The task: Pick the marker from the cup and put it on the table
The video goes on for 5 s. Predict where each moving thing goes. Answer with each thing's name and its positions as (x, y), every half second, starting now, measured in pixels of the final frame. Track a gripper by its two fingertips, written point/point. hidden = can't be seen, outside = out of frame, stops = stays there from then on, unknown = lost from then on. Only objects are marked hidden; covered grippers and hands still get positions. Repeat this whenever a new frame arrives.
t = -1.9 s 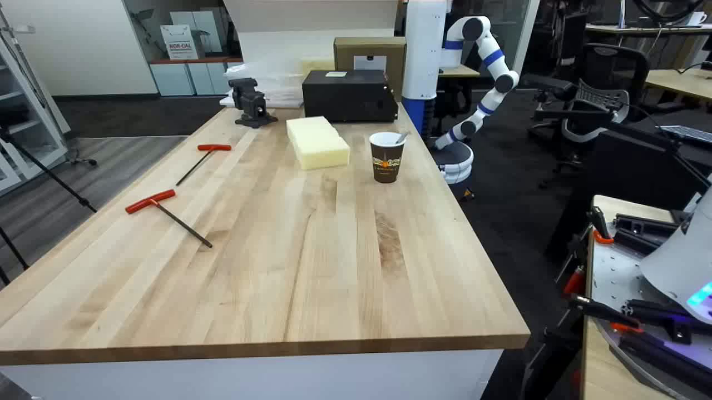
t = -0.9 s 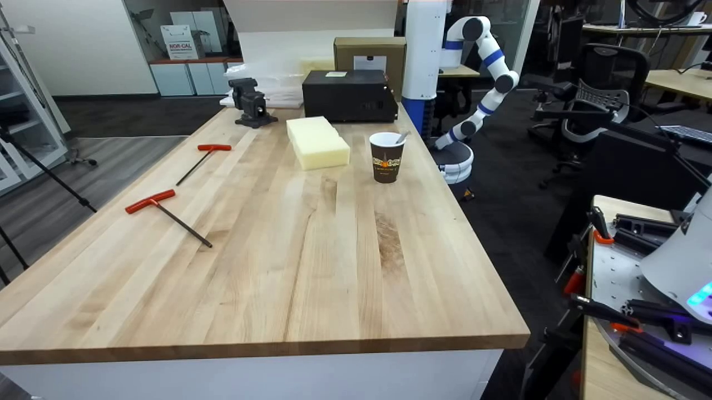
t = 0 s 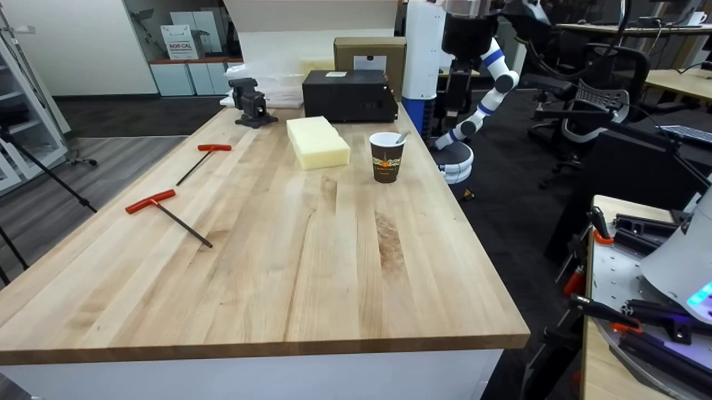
gripper: (453, 103)/(449, 125) (420, 121)/(408, 136) (407, 116)/(392, 129) (414, 113)/(397, 124) (414, 129)/(401, 137) (413, 132)/(402, 140) (416, 128)/(399, 139) (414, 135)/(404, 143) (417, 126)/(402, 139) (411, 132)/(400, 141) (401, 138)/(397, 142)

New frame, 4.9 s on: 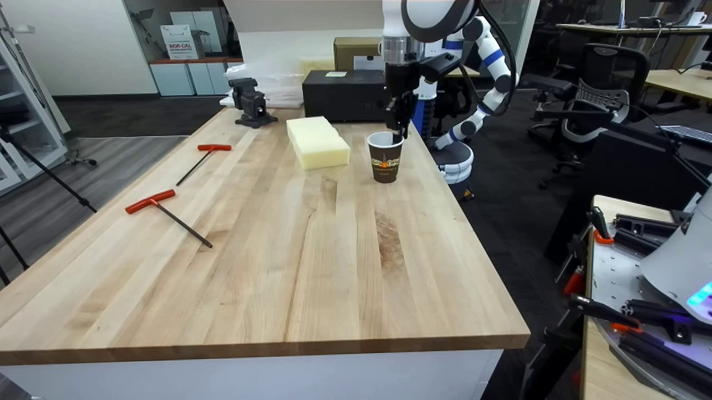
gripper: (403, 137)/(397, 142) (397, 136)/(392, 140) (394, 134)/(392, 136) (397, 127)/(388, 137) (394, 125)/(384, 135) (391, 131)/(388, 134) (387, 130)/(387, 131) (384, 127)/(383, 128) (388, 122)/(380, 131) (391, 119)/(378, 134) (388, 127)/(380, 137)

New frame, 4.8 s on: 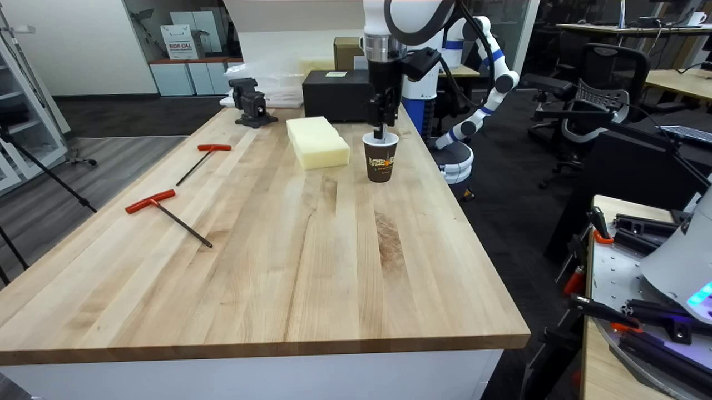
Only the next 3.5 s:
gray marker with black cap: (380, 151) (382, 148) (383, 145) (383, 138) (379, 123) (363, 135) (343, 159) (322, 197)
gripper: (390, 125)/(379, 137) (386, 130)/(382, 135) (381, 127)/(380, 129) (379, 125)/(378, 127) (376, 109)/(375, 111) (361, 94)/(359, 96) (340, 131)/(338, 133) (330, 154)/(328, 155)

